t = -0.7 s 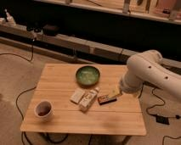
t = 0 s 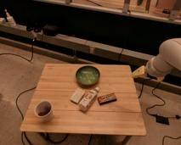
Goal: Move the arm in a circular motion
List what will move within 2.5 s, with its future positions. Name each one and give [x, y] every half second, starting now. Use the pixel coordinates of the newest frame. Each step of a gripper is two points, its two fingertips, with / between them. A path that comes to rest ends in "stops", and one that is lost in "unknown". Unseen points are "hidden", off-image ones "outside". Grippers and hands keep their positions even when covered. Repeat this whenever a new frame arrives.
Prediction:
robot's right gripper: [158, 82]/[135, 79] [166, 74]/[144, 68] [156, 72]/[136, 68] [141, 74]/[122, 71] [126, 79]/[108, 78] [122, 88]/[103, 89]

